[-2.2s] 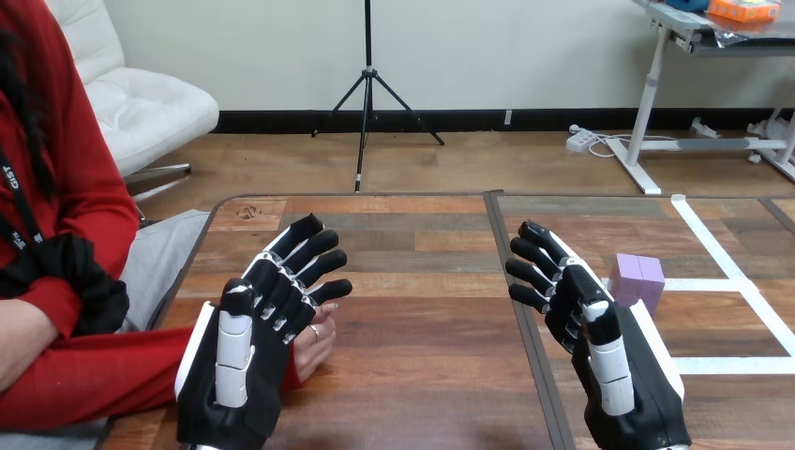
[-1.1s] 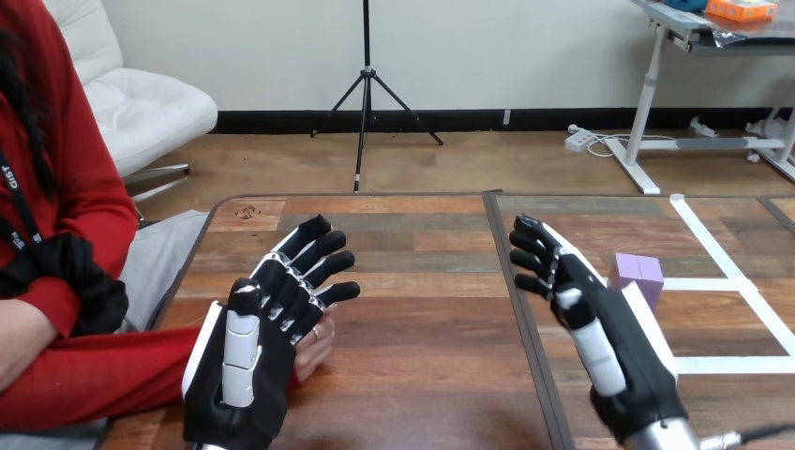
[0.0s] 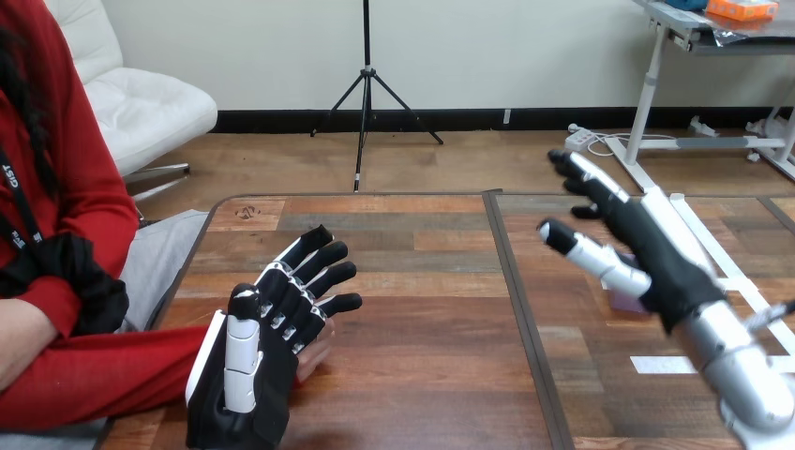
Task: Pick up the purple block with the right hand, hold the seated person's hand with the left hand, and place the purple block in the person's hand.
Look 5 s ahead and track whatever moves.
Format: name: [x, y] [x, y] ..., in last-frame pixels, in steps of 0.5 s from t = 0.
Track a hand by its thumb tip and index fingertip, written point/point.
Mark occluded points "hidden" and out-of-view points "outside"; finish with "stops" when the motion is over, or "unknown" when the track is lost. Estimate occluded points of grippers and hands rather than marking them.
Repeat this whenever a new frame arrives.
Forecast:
left robot hand: [245, 290]/[324, 231] [241, 290]/[322, 231] [240, 290]/[320, 231] [237, 288]/[320, 230] [236, 288]/[320, 230] [234, 288]/[321, 231] [232, 289]/[323, 235] [231, 290]/[327, 240] [229, 290]/[329, 245] [227, 291]/[332, 250] [225, 292]/[334, 255]
right robot hand: [545, 229]/[553, 155] [553, 200]/[576, 128] [554, 206]/[595, 126] [559, 252]/[595, 154] [575, 292]/[602, 195] [588, 319]/[613, 226] [598, 337]/[622, 244] [609, 347]/[635, 250] [613, 340]/[634, 253] [617, 333]/[634, 256] [621, 326]/[634, 259]

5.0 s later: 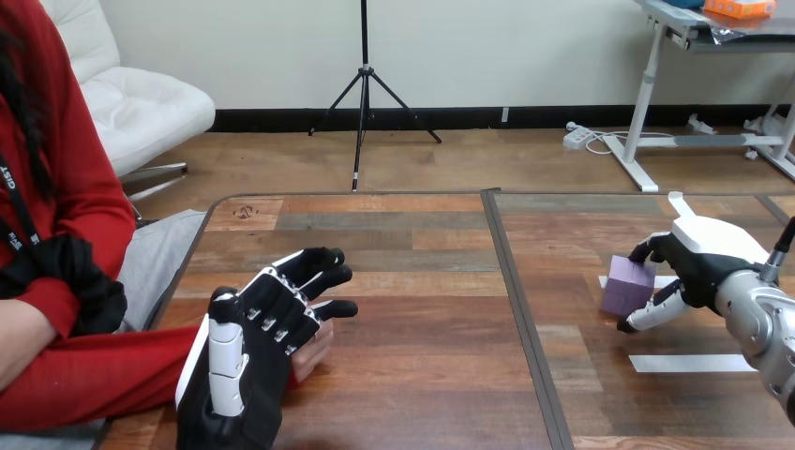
purple block: [627, 287] [623, 291] [620, 295] [620, 296] [620, 296] [621, 295] [622, 295] [622, 295] [622, 295] [620, 301] [619, 309]
right robot hand: [621, 326]/[634, 259] [618, 322]/[625, 261] [613, 317]/[619, 259] [611, 314]/[620, 251] [612, 316]/[625, 248] [612, 328]/[625, 257] [609, 343]/[623, 263] [607, 350]/[622, 264] [607, 352]/[622, 264] [608, 348]/[613, 271] [601, 341]/[603, 281]

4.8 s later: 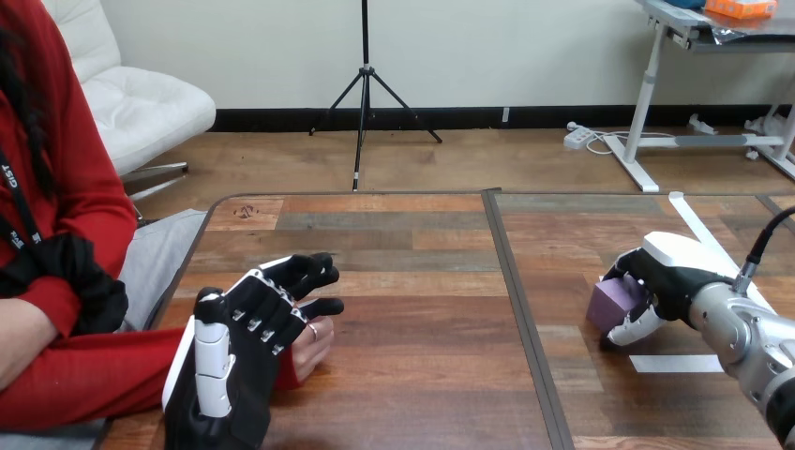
purple block: [619, 307] [619, 312] [619, 313] [619, 313] [619, 312] [617, 308] [613, 300] [610, 287] [607, 275] [605, 265] [605, 265]
left robot hand: [210, 293]/[325, 261] [209, 293]/[325, 261] [209, 293]/[325, 260] [209, 292]/[325, 259] [209, 291]/[325, 257] [231, 297]/[328, 259] [277, 317]/[328, 265] [285, 337]/[299, 257] [292, 356]/[269, 250] [297, 372]/[245, 245] [292, 376]/[242, 251]
right robot hand: [605, 343]/[604, 280] [596, 338]/[601, 282] [591, 336]/[601, 282] [590, 337]/[601, 282] [589, 335]/[600, 281] [587, 331]/[599, 277] [583, 322]/[596, 270] [581, 311]/[592, 260] [578, 300]/[589, 249] [576, 291]/[586, 241] [576, 291]/[586, 241]

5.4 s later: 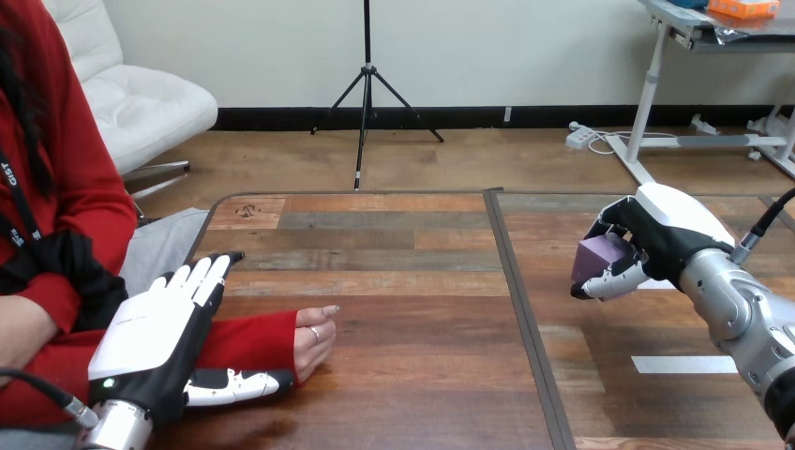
left robot hand: [288, 379]/[240, 256] [289, 381]/[256, 267] [289, 383]/[272, 279] [289, 380]/[281, 283] [279, 371]/[283, 290] [269, 369]/[279, 305] [265, 361]/[267, 305] [264, 359]/[261, 303] [266, 360]/[261, 304] [267, 363]/[261, 306] [270, 367]/[261, 308]
human hand on the right: [338, 310]/[327, 316] [341, 307]/[329, 314] [345, 305]/[332, 312] [352, 310]/[329, 309] [361, 323]/[322, 309] [364, 341]/[313, 313] [361, 330]/[307, 304] [362, 323]/[311, 301] [365, 317]/[318, 299] [365, 305]/[319, 292] [366, 310]/[320, 296]

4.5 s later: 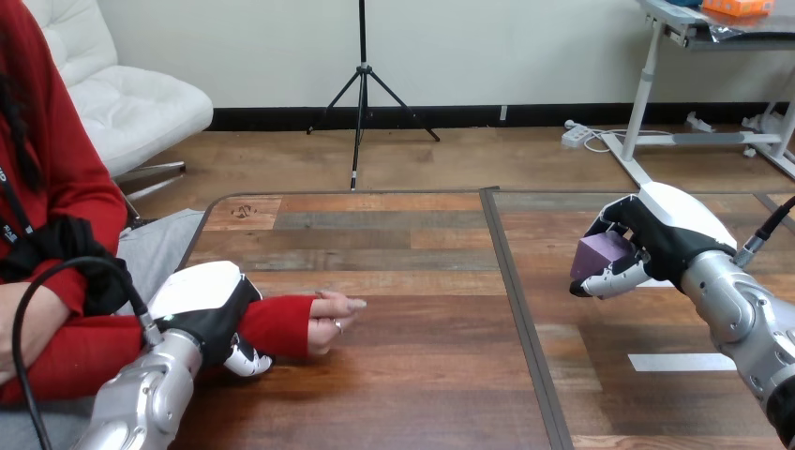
purple block: [604, 261] [605, 261] [602, 261] [602, 261] [602, 261] [602, 261] [599, 261] [589, 263] [573, 265] [555, 259] [533, 242]
left robot hand: [267, 363]/[261, 306] [270, 367]/[261, 308] [273, 369]/[263, 310] [276, 374]/[266, 312] [279, 376]/[268, 313] [281, 369]/[268, 307] [284, 362]/[269, 301] [294, 358]/[280, 294] [309, 347]/[295, 281] [329, 329]/[313, 264] [345, 307]/[329, 240]
right robot hand: [574, 288]/[584, 237] [575, 287]/[585, 237] [574, 287]/[584, 236] [574, 287]/[584, 236] [574, 287]/[584, 236] [573, 287]/[583, 236] [571, 287]/[581, 237] [559, 289]/[570, 239] [545, 292]/[557, 241] [527, 286]/[538, 235] [503, 272]/[514, 219]
human hand on the right: [365, 305]/[319, 292] [366, 310]/[320, 296] [370, 312]/[327, 296] [372, 318]/[326, 301] [374, 323]/[328, 303] [374, 314]/[336, 300] [375, 305]/[368, 313] [381, 282]/[420, 341] [398, 264]/[449, 341] [417, 247]/[470, 327] [439, 224]/[486, 311]
human hand on the left: outside outside outside outside outside outside outside [0, 295]/[0, 336] [0, 290]/[0, 332] [0, 285]/[0, 323] [2, 257]/[0, 295]

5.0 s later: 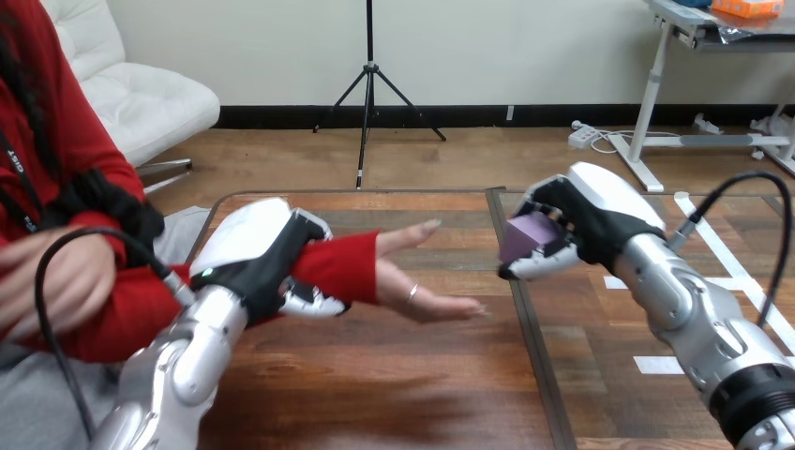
purple block: [533, 242] [504, 227] [478, 211] [454, 199] [444, 200] [440, 207] [441, 208] [443, 213] [446, 216] [448, 213] [449, 210]
left robot hand: [345, 307]/[329, 240] [361, 287]/[344, 220] [370, 281]/[352, 213] [377, 281]/[359, 212] [377, 285]/[361, 214] [376, 286]/[364, 216] [379, 282]/[369, 213] [376, 283]/[370, 214] [373, 282]/[368, 213] [385, 278]/[373, 200] [397, 274]/[378, 188]
right robot hand: [503, 272]/[514, 219] [476, 259]/[486, 203] [451, 245]/[457, 188] [431, 235]/[429, 176] [422, 239]/[414, 183] [423, 247]/[409, 192] [425, 249]/[410, 193] [426, 254]/[411, 199] [427, 257]/[414, 201] [428, 248]/[423, 191] [428, 238]/[433, 180]
human hand on the right: [439, 224]/[486, 311] [455, 201]/[498, 291] [464, 194]/[506, 283] [468, 189]/[511, 286] [459, 186]/[505, 261] [460, 187]/[485, 245] [466, 193]/[486, 240] [462, 194]/[498, 244] [461, 183]/[501, 260] [459, 179]/[503, 259] [457, 176]/[506, 258]
human hand on the left: [2, 257]/[0, 295] [67, 185]/[63, 211] [119, 202]/[143, 226] [144, 215]/[170, 233] [147, 232]/[168, 247] [148, 239]/[167, 253] [147, 240]/[165, 254] outside outside outside outside

